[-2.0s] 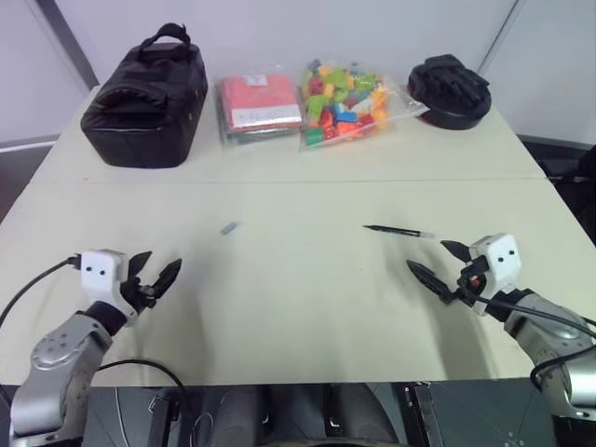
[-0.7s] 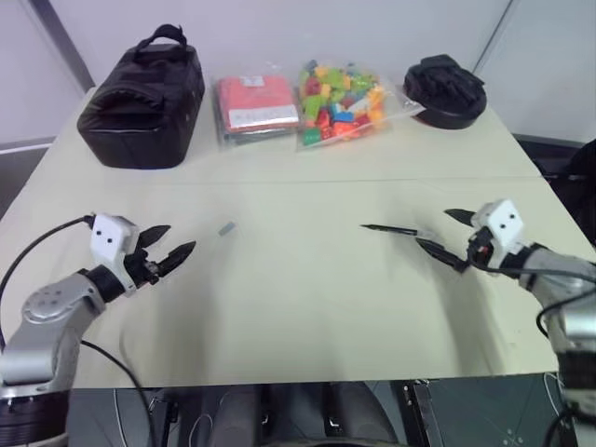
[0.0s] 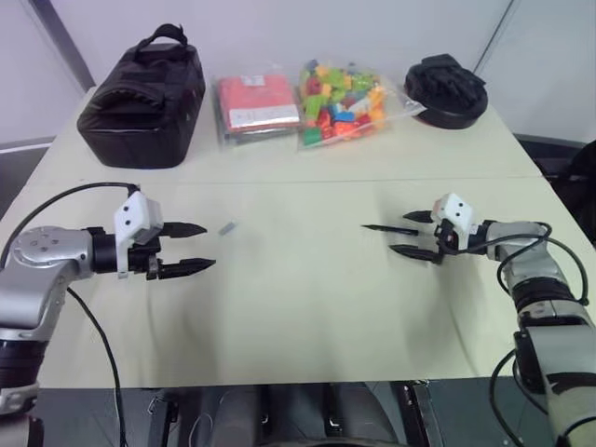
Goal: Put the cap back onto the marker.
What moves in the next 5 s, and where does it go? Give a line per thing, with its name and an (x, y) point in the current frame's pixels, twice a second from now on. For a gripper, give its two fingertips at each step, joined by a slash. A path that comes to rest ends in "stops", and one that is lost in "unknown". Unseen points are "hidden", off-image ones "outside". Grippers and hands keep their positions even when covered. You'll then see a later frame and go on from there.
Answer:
black marker: (398, 230) (398, 230) (398, 230) (398, 230) (392, 229) (343, 237) (352, 245) (360, 243) (362, 240) (368, 233) (371, 224)
translucent gray marker cap: (228, 228) (228, 228) (228, 228) (228, 228) (228, 228) (228, 228) (228, 228) (229, 228) (232, 225) (240, 221) (278, 204)
left gripper: (208, 231)/(217, 261) (211, 233)/(222, 263) (214, 239)/(224, 269) (217, 242)/(229, 271) (213, 239)/(225, 267) (166, 202)/(184, 223) (214, 219)/(229, 237) (221, 217)/(235, 234) (229, 215)/(243, 231) (240, 215)/(246, 224) (281, 200)/(282, 207)
right gripper: (401, 216)/(388, 246) (386, 217)/(376, 246) (381, 214)/(372, 244) (385, 222)/(379, 238) (378, 224)/(375, 231) (329, 232)/(327, 239) (337, 241)/(336, 248) (346, 238)/(344, 245) (347, 234)/(345, 242) (352, 227)/(351, 235) (354, 219)/(353, 225)

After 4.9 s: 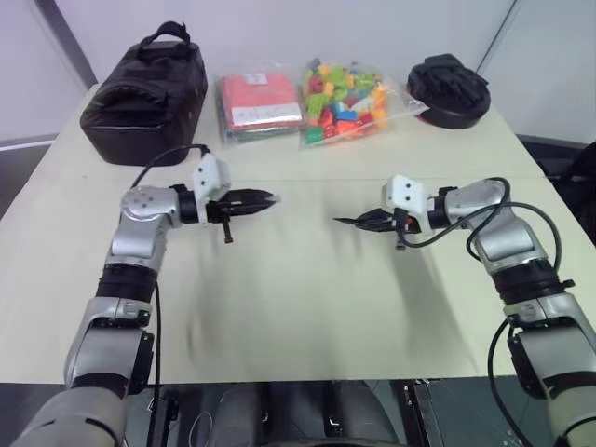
black marker: (372, 224) (366, 223) (360, 227) stops
translucent gray marker cap: (271, 198) (305, 225) (309, 219) (309, 221) (308, 221) (307, 220) (309, 220) (310, 219) (312, 219) stops
left gripper: (274, 195)/(276, 202) (307, 222)/(309, 228) (311, 214)/(312, 222) (311, 217)/(312, 224) (310, 217)/(311, 225) (309, 217)/(310, 224) (310, 216)/(311, 223) (312, 215)/(313, 223) (314, 215)/(314, 223) stops
right gripper: (356, 219)/(354, 225) (348, 218)/(347, 224) (345, 223)/(344, 230) stops

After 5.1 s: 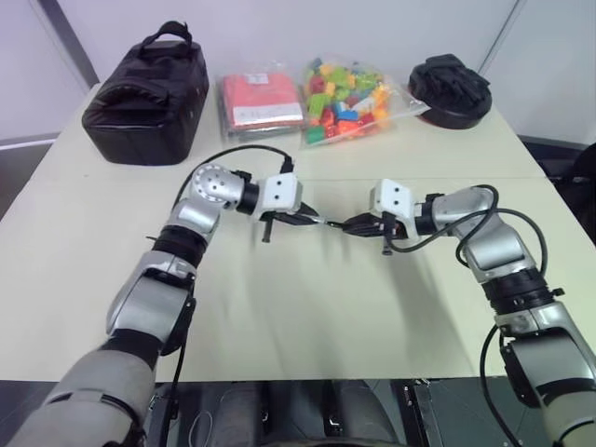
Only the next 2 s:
black marker: (359, 228) (358, 228) (358, 228) (405, 224) (426, 221)
translucent gray marker cap: (317, 220) (323, 222) (323, 222) (380, 210) (407, 203)
left gripper: (319, 216)/(319, 223) (328, 219)/(326, 226) (334, 214)/(331, 241) (270, 200)/(283, 219) (235, 195)/(255, 207)
right gripper: (343, 223)/(342, 231) (342, 223)/(341, 231) (342, 223)/(341, 230) (396, 217)/(392, 222) (420, 212)/(413, 218)

